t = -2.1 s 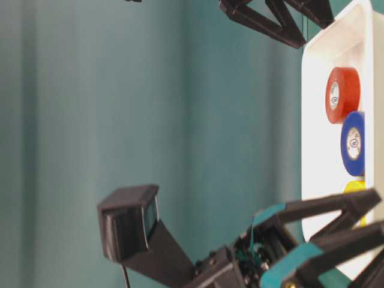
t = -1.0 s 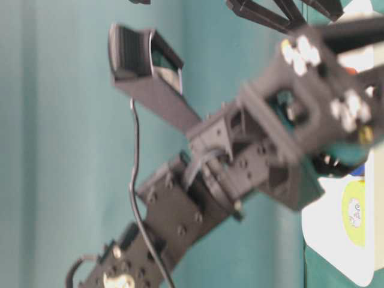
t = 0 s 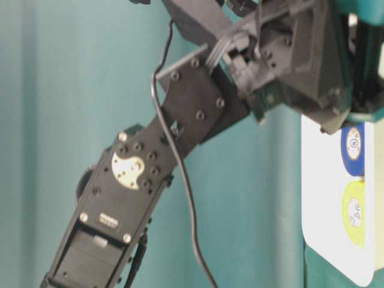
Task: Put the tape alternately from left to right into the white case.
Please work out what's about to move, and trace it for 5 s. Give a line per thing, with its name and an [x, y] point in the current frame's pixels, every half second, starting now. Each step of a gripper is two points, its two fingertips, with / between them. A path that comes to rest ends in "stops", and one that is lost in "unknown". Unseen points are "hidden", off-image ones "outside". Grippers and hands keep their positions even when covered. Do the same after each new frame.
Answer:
white tape roll: hidden hidden hidden hidden hidden hidden hidden hidden [365, 108] [323, 153] [307, 185]
robot's left gripper: outside outside outside outside outside outside outside [377, 59]/[383, 36] [339, 128]/[340, 112] [304, 174]/[303, 161] [294, 204]/[292, 191]
robot's right gripper: [333, 14]/[309, 33] [333, 14]/[309, 33] [333, 14]/[309, 33] [333, 14]/[309, 33] [335, 12]/[311, 31] [339, 8]/[313, 29] [342, 5]/[316, 26] stops

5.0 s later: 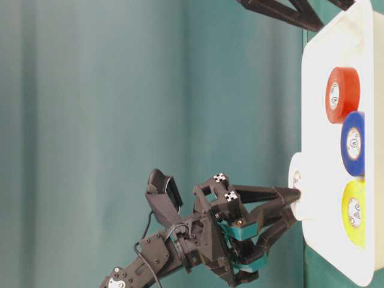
white tape roll: [307, 186] [294, 191] [298, 195] [304, 201] [326, 203] [336, 200] stops
robot's left gripper: [294, 204]/[292, 191] [281, 208]/[279, 196] [286, 212]/[285, 200] [292, 219]/[291, 207] [296, 230]/[293, 202] [297, 231]/[293, 203] [292, 220]/[289, 193] [297, 228]/[293, 205] [307, 239]/[310, 232] [326, 265]/[342, 281] [319, 266]/[334, 285]
robot's right gripper: [344, 3]/[318, 24] [347, 0]/[321, 22] [347, 0]/[321, 22] [347, 0]/[321, 22] outside/[321, 21] [347, 0]/[321, 22] outside/[321, 21] [347, 0]/[321, 22] [347, 0]/[321, 22] [348, 0]/[321, 22] outside/[324, 20]

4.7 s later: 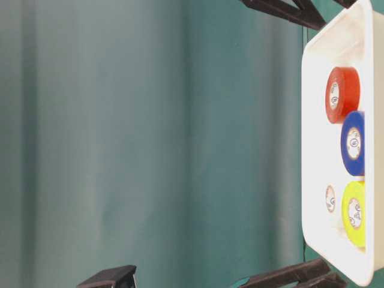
robot's left gripper: [317, 264]/[331, 282] [321, 268]/[336, 287] [321, 268]/[336, 287] [321, 268]/[336, 286] [321, 268]/[336, 286] [326, 272]/outside [328, 274]/outside [332, 279]/outside stops
robot's right gripper: [347, 1]/[320, 22] outside/[329, 17] outside/[361, 36] outside outside outside outside outside outside outside outside

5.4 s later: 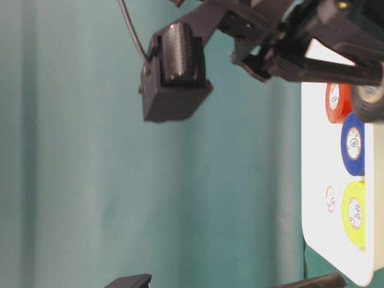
black tape roll: [379, 84] [332, 77] [332, 75] [351, 70] [362, 68] stops
robot's left gripper: [333, 279]/outside [333, 279]/outside [333, 279]/outside [333, 279]/outside [333, 279]/outside [333, 279]/outside [333, 279]/outside [333, 279]/outside outside outside outside
robot's right gripper: outside [349, 72]/[343, 74] [338, 72]/[334, 72] [344, 66]/[340, 66] [360, 65]/[326, 68] [360, 65]/[326, 68] [353, 53]/[318, 67] [356, 5]/[327, 38] stops

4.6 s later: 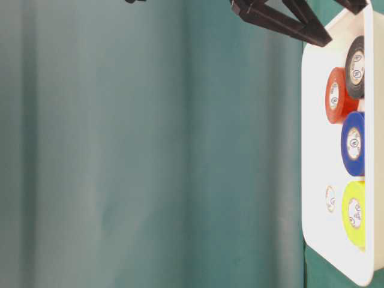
green tape roll: hidden hidden hidden hidden hidden hidden hidden hidden [356, 224] [317, 179] [311, 162]
robot's left gripper: outside outside outside outside outside outside outside outside [328, 214]/[333, 214] [300, 181]/[302, 176] [295, 169]/[298, 163]
robot's right gripper: [356, 2]/[326, 37] [356, 3]/[327, 37] [356, 3]/[327, 37] [356, 2]/[327, 37] [358, 0]/[329, 35] outside/[329, 35] outside/[329, 35] outside/[331, 33] outside/[331, 33] outside/[331, 33] outside/[336, 28]

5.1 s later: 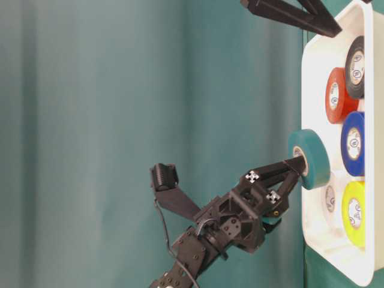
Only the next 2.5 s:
green tape roll: [308, 159] [314, 159] [330, 157] stops
robot's left gripper: [294, 167]/[297, 161] [300, 167]/[303, 161] [294, 174]/[308, 151] [290, 174]/[303, 153] [285, 191]/[301, 178] [301, 220]/[324, 224]

